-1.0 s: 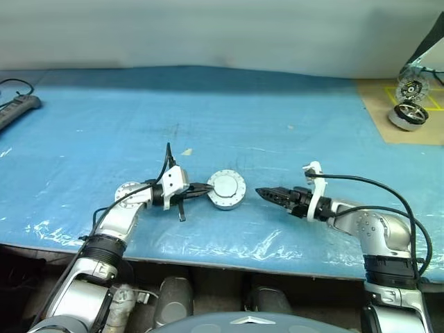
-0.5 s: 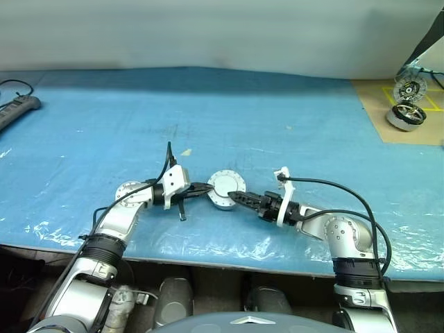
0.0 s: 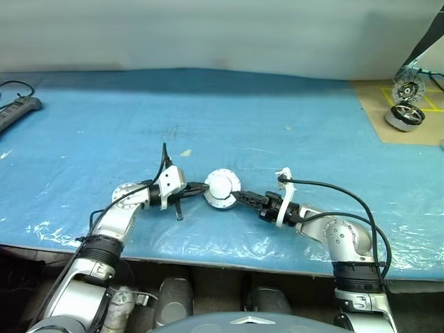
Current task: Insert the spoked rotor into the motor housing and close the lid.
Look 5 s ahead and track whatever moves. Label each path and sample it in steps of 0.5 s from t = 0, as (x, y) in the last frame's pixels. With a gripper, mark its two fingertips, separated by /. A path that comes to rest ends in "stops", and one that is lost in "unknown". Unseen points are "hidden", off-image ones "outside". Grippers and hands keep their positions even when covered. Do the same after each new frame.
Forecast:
round silver motor housing: (222, 189) (219, 181) (236, 164) (250, 115) (241, 106) (236, 106) (235, 109) (230, 110) (208, 108) (179, 120) (174, 130)
left gripper: (210, 186)/(206, 189) (215, 162)/(212, 165) (210, 126)/(206, 131) (223, 118)/(219, 125) (229, 117)/(227, 127) (234, 110)/(230, 124) (239, 105)/(233, 121) (236, 101)/(229, 117) (213, 99)/(207, 115) (184, 112)/(180, 126) (178, 118)/(170, 130)
right gripper: (231, 193)/(237, 199) (225, 189)/(230, 196) (242, 169)/(246, 178) (255, 124)/(257, 135) (247, 115)/(249, 128) (243, 115)/(246, 128) (243, 118)/(246, 131) (243, 120)/(246, 133) (247, 128)/(251, 137) (254, 142)/(257, 148) (250, 145)/(257, 150)

